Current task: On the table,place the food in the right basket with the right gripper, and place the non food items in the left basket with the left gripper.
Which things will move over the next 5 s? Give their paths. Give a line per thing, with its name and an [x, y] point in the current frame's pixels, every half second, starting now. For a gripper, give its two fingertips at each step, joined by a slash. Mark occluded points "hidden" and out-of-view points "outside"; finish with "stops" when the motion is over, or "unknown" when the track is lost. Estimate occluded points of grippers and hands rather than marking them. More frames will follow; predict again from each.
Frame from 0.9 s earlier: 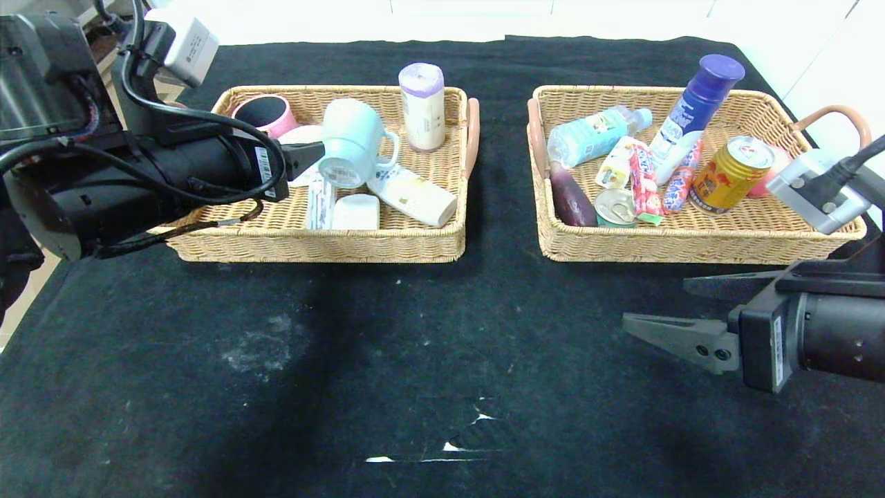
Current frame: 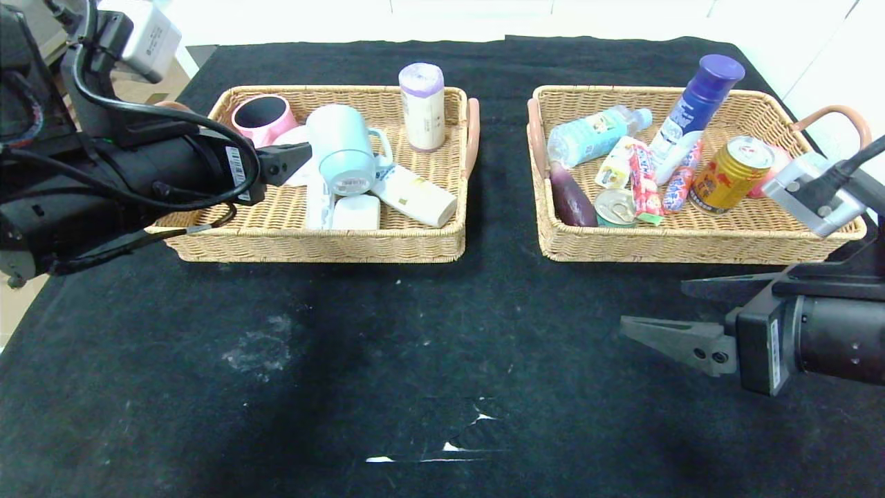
robot's left gripper: [228, 137]/[306, 151] [174, 142]/[266, 158] [65, 219]/[172, 243] outside outside outside outside outside outside outside outside
robot's right gripper: [631, 323]/[689, 287] [635, 322]/[692, 285] [676, 315]/[733, 279] outside outside outside outside outside outside outside outside

